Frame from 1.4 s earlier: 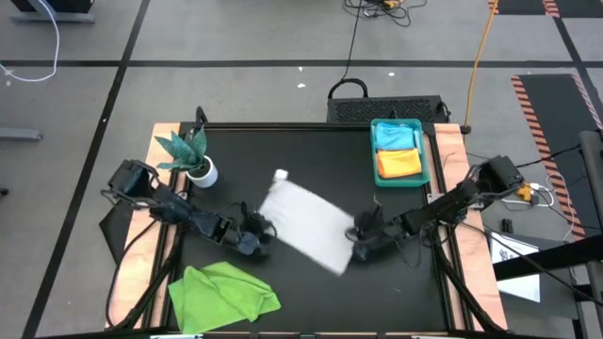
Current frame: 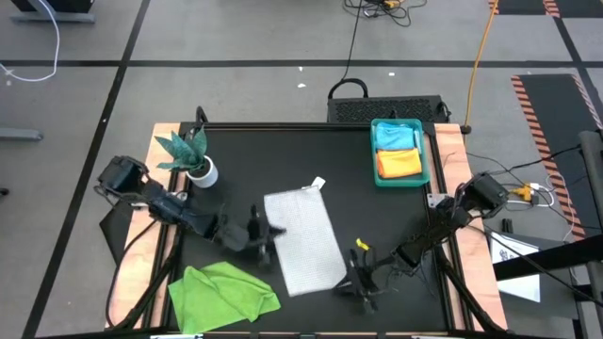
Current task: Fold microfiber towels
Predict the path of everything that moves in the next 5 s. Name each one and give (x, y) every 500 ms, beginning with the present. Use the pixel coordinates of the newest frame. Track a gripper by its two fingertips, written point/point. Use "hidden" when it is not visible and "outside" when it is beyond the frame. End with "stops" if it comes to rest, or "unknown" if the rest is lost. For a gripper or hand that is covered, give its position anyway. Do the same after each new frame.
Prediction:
left gripper: (286, 230)/(281, 232) (290, 246)/(287, 253) (293, 263)/(294, 274) (293, 273)/(296, 288) (290, 270)/(293, 287) (290, 270)/(293, 286) (289, 277)/(293, 287) (288, 283)/(292, 288) (289, 281)/(294, 293) (295, 278)/(301, 295) (297, 279)/(303, 296)
right gripper: (347, 264)/(334, 289) (347, 264)/(336, 287) (348, 264)/(338, 285) (350, 265)/(343, 282) (349, 266)/(345, 280) (345, 267)/(341, 279) (343, 268)/(339, 276) (341, 269)/(338, 273) stops

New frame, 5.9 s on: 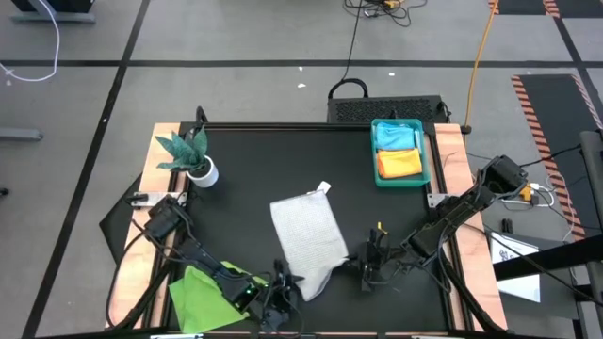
left gripper: (303, 278)/(304, 280) (303, 274)/(303, 276) (298, 273)/(297, 276) (290, 276)/(291, 284) (286, 280)/(293, 291) (285, 284)/(299, 297) (291, 281)/(297, 291) (296, 278)/(295, 285) (298, 275)/(296, 278) (297, 282)/(296, 284) (294, 279)/(293, 282)

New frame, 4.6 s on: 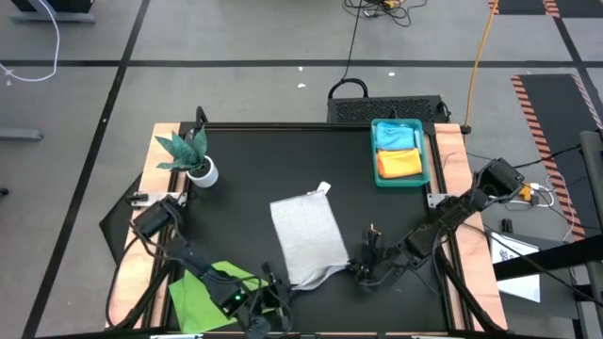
white microfiber towel: (308, 240) (308, 240) (308, 239) (307, 239) (308, 238) (309, 239) (314, 263) (314, 267) (313, 259) stops
left gripper: (297, 283)/(296, 286) (293, 278)/(292, 281) (293, 276)/(292, 278) (292, 273)/(291, 276) (292, 272)/(291, 275) (293, 273)/(292, 276) (281, 288)/(284, 298) (281, 286)/(285, 297) (283, 267)/(285, 282) (283, 263)/(288, 278) (285, 266)/(292, 282)
right gripper: (348, 261)/(346, 265) (349, 266)/(348, 268) (342, 256)/(341, 259) (336, 247)/(334, 250) (332, 244)/(330, 246) (334, 248)/(332, 251) (350, 290)/(348, 294) (339, 273)/(337, 276) (334, 244)/(333, 247) stops

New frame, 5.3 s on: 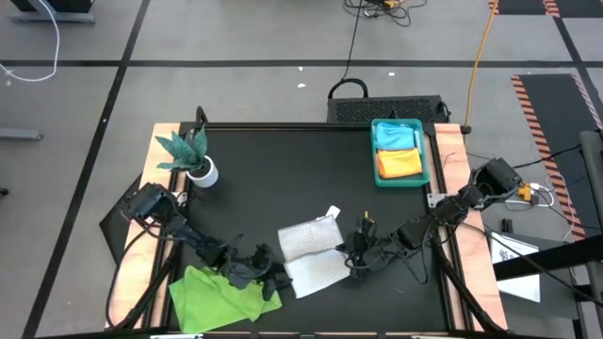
white microfiber towel: (313, 257) (313, 257) (313, 255) (311, 248) (312, 244) (312, 239) stops
left gripper: (285, 266)/(293, 280) (293, 272)/(293, 274) (290, 270)/(289, 272) (284, 241)/(283, 244) (285, 230)/(284, 233) (285, 222)/(284, 224) (285, 219)/(284, 222) (285, 216)/(284, 219) (284, 214)/(285, 223) (283, 215)/(285, 225) (278, 217)/(281, 229)
right gripper: (335, 246)/(334, 249) (337, 249)/(336, 252) (336, 247)/(335, 250) (333, 228)/(332, 231) (332, 220)/(332, 223) (332, 214)/(332, 216) (334, 212)/(333, 215) (334, 212)/(334, 215) (333, 212)/(332, 215) (329, 213)/(328, 215) (322, 211)/(320, 217)

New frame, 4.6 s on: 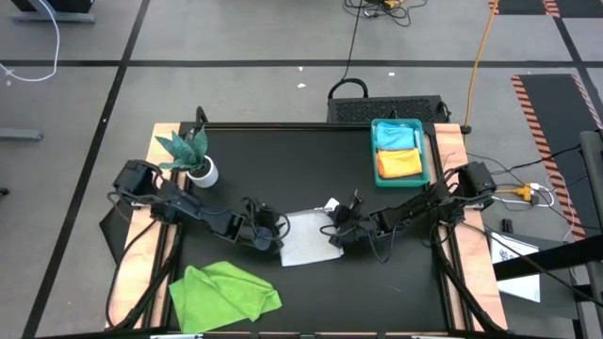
left gripper: (283, 215)/(285, 225) (277, 218)/(280, 230) (272, 219)/(277, 234) (270, 219)/(276, 237) (275, 225)/(283, 237) (272, 234)/(283, 251) (269, 232)/(278, 249) (274, 234)/(279, 247) (284, 241)/(285, 253) (290, 239)/(291, 250) (292, 238)/(294, 249)
right gripper: (328, 213)/(327, 216) (320, 211)/(319, 218) (318, 204)/(318, 212) (324, 218)/(318, 231) (330, 224)/(313, 250) (331, 224)/(316, 246) (335, 232)/(321, 252) (335, 238)/(320, 261) (340, 246)/(325, 265) (342, 248)/(329, 264) (331, 242)/(323, 258)

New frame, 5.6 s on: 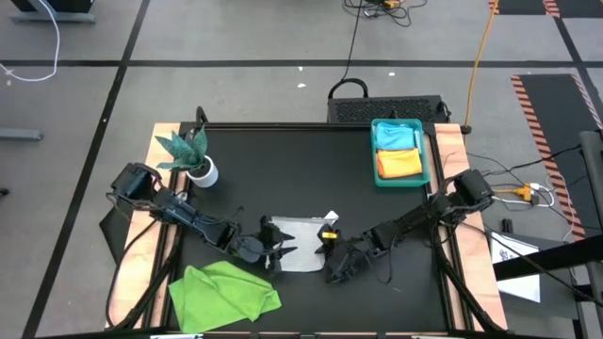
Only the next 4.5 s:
white microfiber towel: (301, 245) (301, 244) (298, 245) (297, 245) (297, 245) (297, 245) (299, 245) (300, 245) (305, 249) (310, 255)
left gripper: (295, 237)/(298, 248) (297, 256)/(296, 268) (310, 266)/(306, 282) (310, 264)/(308, 278) (311, 262)/(309, 275) (311, 259)/(310, 271) (311, 255)/(310, 266) (312, 250)/(310, 262) (309, 255)/(307, 264) (305, 261)/(304, 268)
right gripper: (318, 234)/(315, 251) (318, 245)/(312, 250) (319, 250)/(314, 256) (319, 254)/(313, 259) (319, 258)/(313, 262) (318, 258)/(313, 262) (318, 254)/(312, 258) (318, 250)/(312, 254) (325, 246)/(323, 254) (335, 241)/(336, 255)

